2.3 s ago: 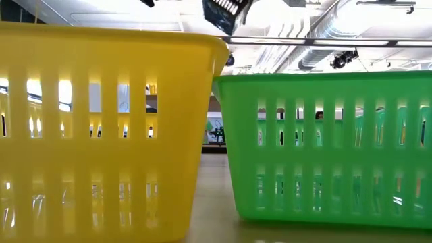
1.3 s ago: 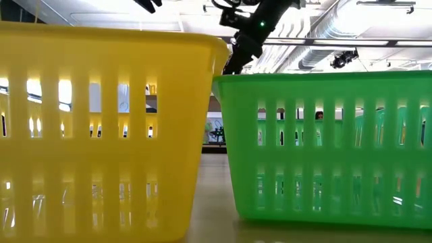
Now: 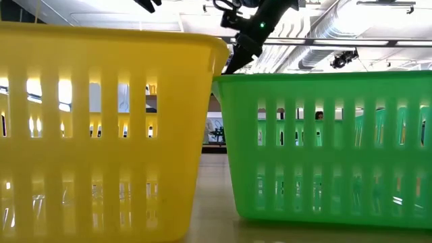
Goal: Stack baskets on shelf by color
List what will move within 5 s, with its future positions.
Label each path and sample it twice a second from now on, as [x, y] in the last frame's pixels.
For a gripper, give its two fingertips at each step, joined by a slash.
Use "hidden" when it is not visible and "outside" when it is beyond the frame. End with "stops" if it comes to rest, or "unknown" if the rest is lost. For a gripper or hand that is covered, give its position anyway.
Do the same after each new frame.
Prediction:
robot's right gripper: [227, 75]/[227, 74] [229, 53]/[230, 54] [245, 35]/[246, 37] [286, 33]/[287, 34] [325, 57]/[325, 58] [333, 95]/[331, 96] [345, 114]/[344, 113] [335, 108]/[335, 108] [331, 105]/[334, 105] [341, 125]/[340, 124] [342, 126]/[341, 124]

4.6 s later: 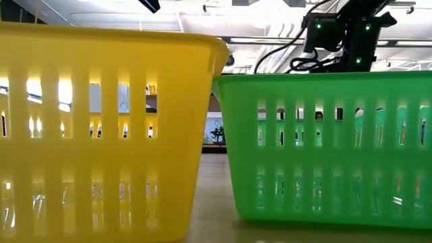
robot's right gripper: [341, 125]/[340, 123] [342, 127]/[341, 125] [346, 140]/[345, 137] [349, 143]/[347, 141] [346, 138]/[344, 134] [343, 128]/[341, 124] [349, 136]/[347, 133] [350, 138]/[349, 136] [359, 137]/[359, 137] [350, 112]/[350, 112] [345, 90]/[345, 90]

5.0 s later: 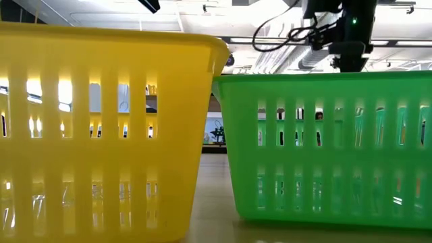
green slotted basket: [347, 108] [343, 81] [320, 74] [297, 67] [274, 60] [273, 64] [273, 69] [271, 77] [272, 84] [273, 88] [273, 88]
robot's left gripper: [157, 9]/[160, 7] [157, 9]/[160, 7] [157, 10]/[160, 7] [157, 10]/[160, 7] [155, 11]/[159, 8] [151, 19]/[156, 17] [151, 20]/[156, 18] [151, 21]/[155, 18] [151, 21]/[155, 18] [127, 28]/[129, 27] [100, 45]/[99, 43]
robot's right gripper: [345, 90]/[345, 90] [337, 66]/[337, 66] [320, 39]/[320, 39] [292, 30]/[292, 30] [276, 47]/[276, 47] [274, 53]/[274, 53] [274, 56]/[274, 56] [270, 62]/[270, 62] [268, 59]/[269, 58] [264, 38]/[267, 38] [262, 32]/[265, 33]

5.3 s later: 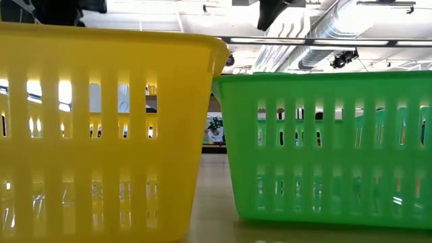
black slotted basket: hidden hidden hidden hidden hidden hidden [86, 118] [98, 74] [138, 30] [180, 6] [199, 5]
robot's left gripper: [86, 61]/[83, 58] [90, 87]/[88, 85] [91, 108]/[90, 111] [87, 125]/[87, 129] [80, 136]/[80, 141] [74, 142]/[74, 142] [83, 110]/[83, 110] [94, 69]/[94, 69] [138, 20]/[138, 20] outside outside
robot's right gripper: [261, 31]/[264, 31] [263, 31]/[265, 30] [272, 26]/[274, 24] [274, 29]/[275, 28] [274, 31]/[275, 30] [274, 31]/[276, 30] [274, 31]/[277, 30] [277, 33]/[282, 32] [281, 34]/[287, 34] [281, 34]/[287, 34] [283, 34]/[291, 34]

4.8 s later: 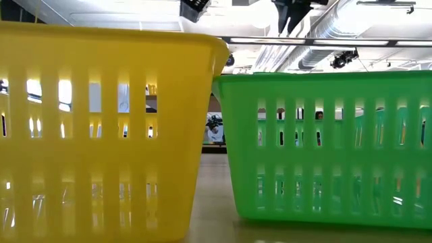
black slotted basket: [195, 3] [204, 9] [213, 31] [216, 50] [215, 58] [214, 59] [215, 65] [220, 76] [222, 80] stops
robot's left gripper: outside outside [217, 27]/[217, 27] [217, 48]/[217, 48] [216, 55]/[216, 55] [213, 57]/[213, 57] [214, 57]/[214, 56] [213, 50]/[215, 49] [194, 21]/[194, 19] [171, 21]/[169, 17] [166, 20]/[165, 16]
robot's right gripper: [281, 34]/[288, 34] [288, 39]/[295, 38] [289, 40]/[296, 40] [289, 40]/[296, 39] [289, 41]/[296, 40] [289, 41]/[295, 40] [289, 41]/[295, 40] [286, 41]/[293, 41] [282, 27]/[288, 29] [295, 21]/[301, 25] [350, 56]/[360, 57]

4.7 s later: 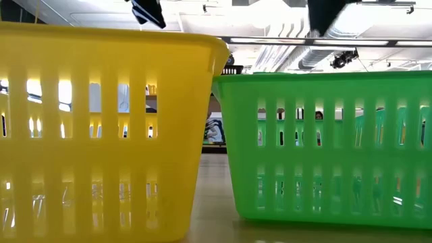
yellow slotted basket: hidden hidden hidden hidden [361, 155] [321, 129] [276, 88] [244, 66] [235, 69] [227, 71] [214, 60]
robot's left gripper: [165, 23]/[164, 19] [166, 20]/[164, 15] [166, 20]/[164, 15] [166, 20]/[164, 15] [166, 20]/[164, 15] [166, 19]/[164, 15] [162, 9]/[159, 3] [155, 1]/outside [163, 10]/[161, 6] [192, 8]/[191, 3] [196, 16]/[194, 9]
robot's right gripper: [314, 32]/[321, 36] [374, 72]/[385, 70] [410, 101]/[424, 95] [412, 133]/[429, 128] [411, 142]/[413, 141] [358, 118]/[358, 118] [292, 87]/[292, 87] [256, 72]/[256, 72] [243, 71]/[243, 71] [241, 69]/[241, 69] [233, 62]/[233, 62]

